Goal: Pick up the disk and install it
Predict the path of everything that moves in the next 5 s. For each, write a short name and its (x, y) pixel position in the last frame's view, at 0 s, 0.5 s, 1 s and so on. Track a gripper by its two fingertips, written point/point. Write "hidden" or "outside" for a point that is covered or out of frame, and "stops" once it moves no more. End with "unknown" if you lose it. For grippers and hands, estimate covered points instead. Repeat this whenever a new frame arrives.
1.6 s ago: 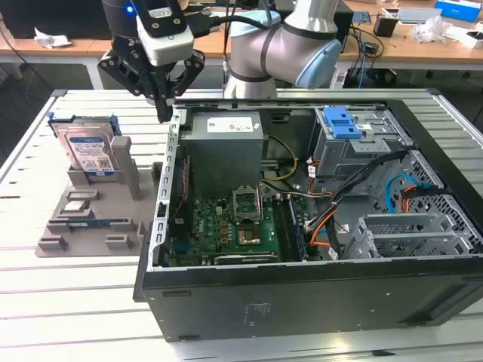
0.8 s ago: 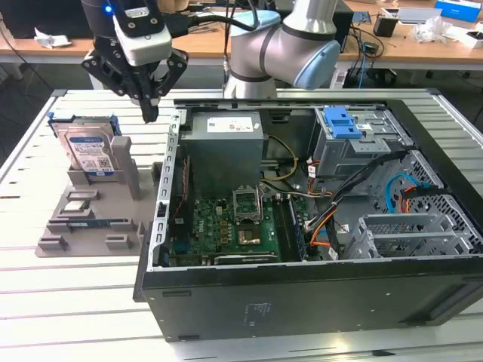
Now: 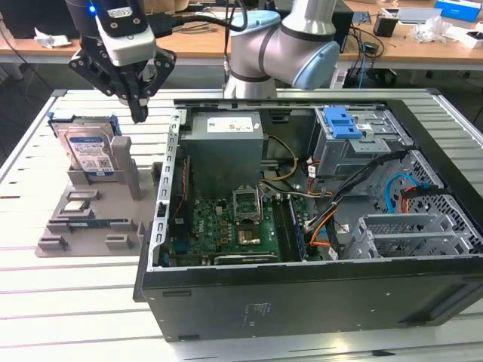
gripper: (145, 120)/(144, 120) (138, 120)/(137, 120) (132, 120)/(131, 120) (125, 121)/(124, 120) (118, 121)/(118, 121) (109, 121)/(109, 121) (101, 121)/(101, 121) (95, 121)/(95, 121) (86, 121)/(85, 121) (76, 121)/(75, 121) (68, 121)/(67, 121)

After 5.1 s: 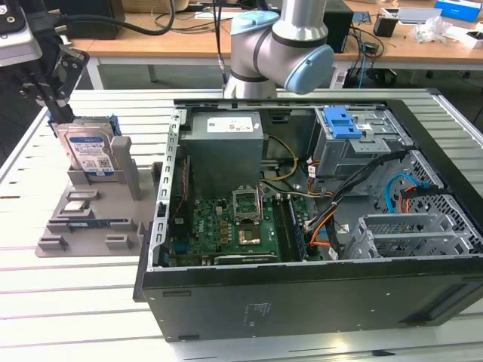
gripper: (67, 121)/(66, 121) (59, 121)/(58, 121) (51, 122)/(51, 122) (44, 122)/(44, 122) (37, 122)/(37, 122) (32, 122)/(31, 122) (22, 122)/(22, 122) (16, 122)/(16, 122) (7, 122)/(6, 122) outside outside

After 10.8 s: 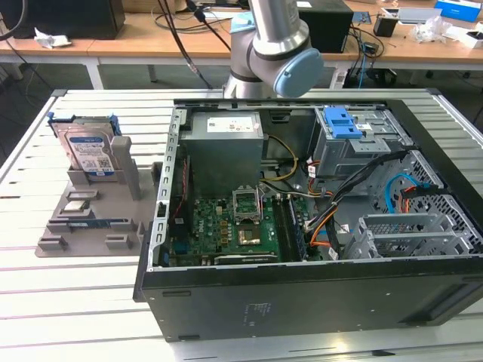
gripper: outside outside outside outside outside outside outside outside outside outside (1, 125)/(0, 125)

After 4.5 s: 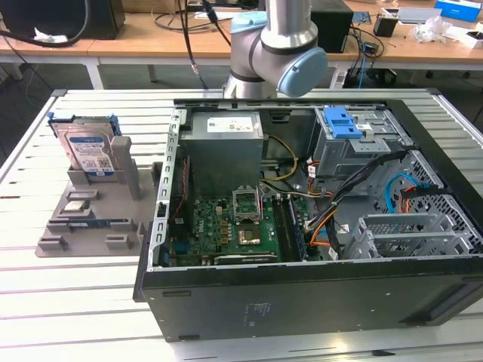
gripper: outside (1, 125)/(0, 125) (14, 125)/(13, 125) (19, 125)/(19, 125) (19, 125)/(19, 125) (37, 124)/(36, 124) (52, 122)/(52, 122) (60, 115)/(60, 115) stops

